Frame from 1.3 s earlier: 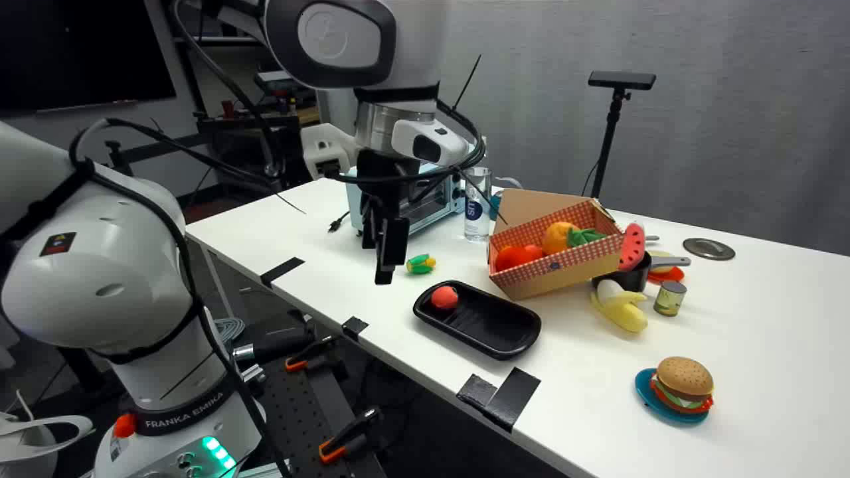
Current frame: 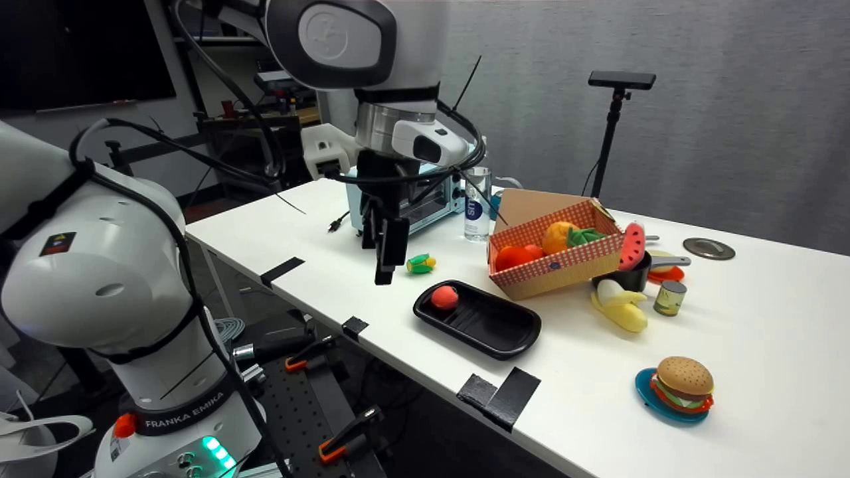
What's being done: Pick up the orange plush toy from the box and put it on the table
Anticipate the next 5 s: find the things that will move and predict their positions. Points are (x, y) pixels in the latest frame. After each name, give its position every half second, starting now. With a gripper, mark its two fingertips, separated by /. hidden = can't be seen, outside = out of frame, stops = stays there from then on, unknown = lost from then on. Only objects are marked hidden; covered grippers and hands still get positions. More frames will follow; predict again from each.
black robot gripper: (369, 248)/(384, 283) (369, 248)/(384, 283) (369, 248)/(384, 283) (369, 249)/(384, 284) (376, 247)/(392, 276) (405, 234)/(426, 245) (444, 236)/(471, 236) (484, 239)/(517, 226) (506, 244)/(541, 234) (506, 245)/(539, 242) (508, 246)/(532, 249)

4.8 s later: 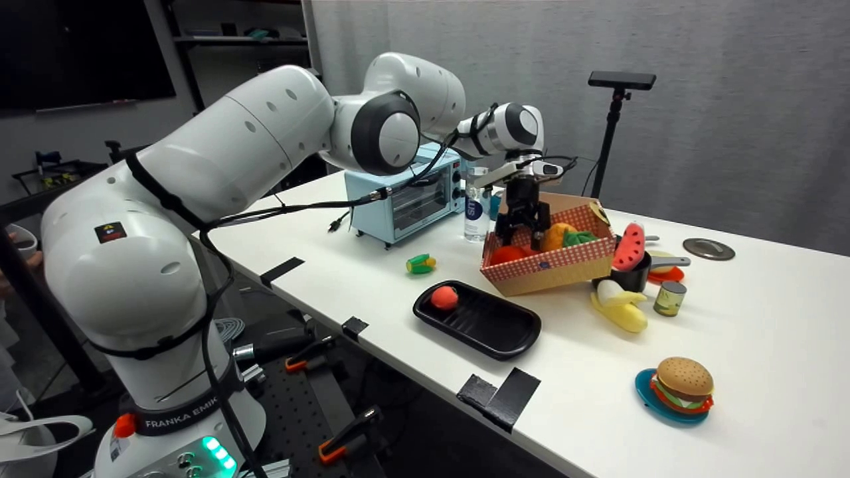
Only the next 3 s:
red round plush toy: (506, 260) (506, 261) (503, 258) (499, 236) (493, 212) (488, 205) (480, 213)
small orange plush toy: (525, 256) (527, 255) (523, 254) (516, 250) (507, 246) stops
plush pineapple with green leaves: (566, 239) (567, 239) (562, 240) (556, 240) (550, 240) stops
black robot gripper: (506, 246)/(538, 247) (512, 247)/(523, 252) (514, 244)/(519, 247) (506, 221)/(511, 223) (497, 195)/(502, 198) (490, 188)/(495, 190) (482, 188)/(488, 191)

